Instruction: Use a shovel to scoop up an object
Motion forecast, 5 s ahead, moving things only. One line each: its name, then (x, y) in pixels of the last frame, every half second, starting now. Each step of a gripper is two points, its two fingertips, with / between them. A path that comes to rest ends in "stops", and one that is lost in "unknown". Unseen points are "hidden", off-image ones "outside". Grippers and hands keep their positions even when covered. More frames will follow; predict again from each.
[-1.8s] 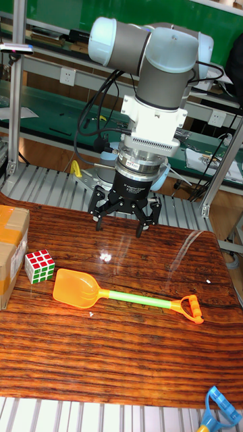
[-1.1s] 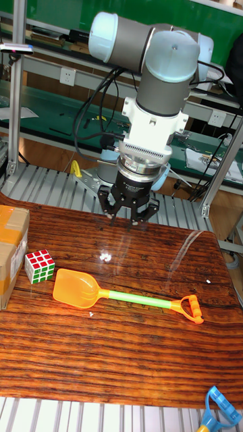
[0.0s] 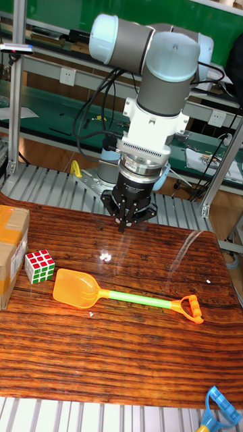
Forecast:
black two-finger gripper: (120, 232)/(123, 232) (123, 233)/(126, 234) (125, 235)/(128, 235) (121, 238)/(124, 237) (117, 240)/(119, 239) (114, 241)/(116, 239) (111, 239)/(112, 238) (117, 244)/(118, 243) (124, 250)/(125, 249) (127, 259)/(129, 251) (126, 265)/(130, 250)

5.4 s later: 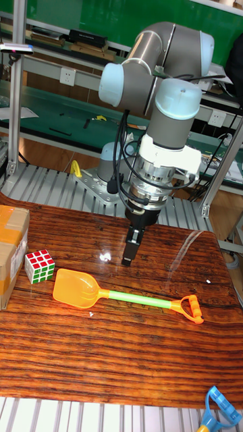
black two-finger gripper: (126, 265)/(130, 248) (124, 265)/(129, 248) (123, 264)/(128, 247) (123, 263)/(127, 246) (123, 262)/(127, 245) (128, 268)/(132, 251) (133, 275)/(137, 258) (132, 279)/(135, 262) (130, 285)/(134, 267) (130, 288)/(134, 270) (132, 289)/(136, 272)

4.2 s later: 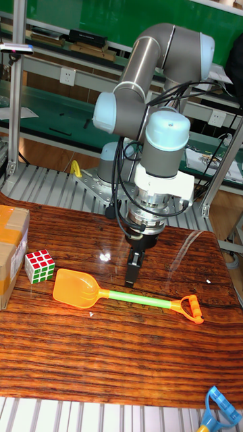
orange and green toy shovel: (128, 297) (128, 297) (128, 297) (128, 297) (128, 297) (128, 297) (128, 297) (128, 297) (130, 295) (133, 292) (132, 291)
black two-finger gripper: (129, 287)/(133, 270) (131, 288)/(135, 271) (133, 290)/(137, 272) (133, 294)/(137, 276) (131, 302)/(136, 284) (130, 303)/(134, 287) (129, 305)/(132, 291) (127, 306)/(131, 294) (130, 303)/(132, 295) (132, 300)/(134, 295) (130, 299)/(133, 294)

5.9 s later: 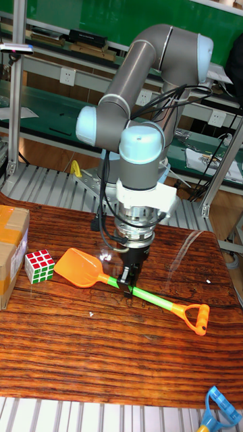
orange and green toy shovel: (130, 290) (132, 289) (135, 288) (132, 288) (129, 287) (128, 287) (132, 290) (137, 287) (144, 281) (147, 275) (146, 269)
Rubik's cube: (40, 267) (40, 266) (39, 265) (39, 266) (38, 267) (38, 268) (36, 271) stops
black two-finger gripper: (128, 297)/(131, 292) (129, 296)/(132, 292) (131, 295)/(134, 291) (128, 295)/(131, 290) (125, 294)/(128, 289) (124, 294)/(127, 290) (130, 298)/(132, 293) (136, 296)/(138, 291) (142, 290)/(143, 285) (146, 283)/(146, 278) (145, 277)/(145, 272)

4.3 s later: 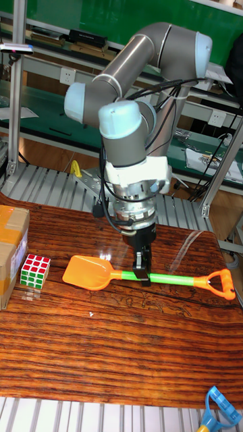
orange and green toy shovel: (148, 278) (147, 271) (145, 265) (144, 261) (142, 259) (140, 258) (140, 259) (140, 262) (141, 265) stops
black two-finger gripper: (146, 286)/(147, 281) (145, 280)/(146, 275) (144, 273)/(145, 268) (143, 269)/(144, 264) (141, 268)/(142, 263) (139, 267)/(140, 262) (138, 268)/(139, 263) (139, 271)/(140, 266) (139, 274)/(140, 269) stops

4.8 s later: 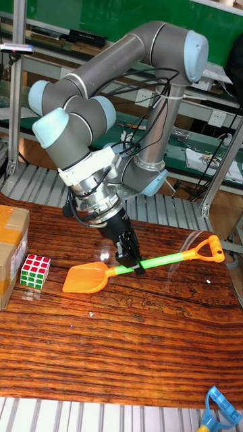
orange and green toy shovel: (142, 265) (139, 265) (135, 266) (130, 267) (123, 267) (126, 266) (134, 265) (130, 268) (127, 271) (125, 273) (126, 275)
black two-finger gripper: (141, 274)/(142, 269) (137, 275)/(139, 270) (134, 275)/(135, 270) (128, 275)/(130, 270) (121, 276)/(123, 271) (124, 275)/(126, 270) (132, 274)/(133, 269) (128, 276)/(130, 272) (125, 279)/(127, 274) (122, 282)/(125, 277) (124, 284)/(126, 280)

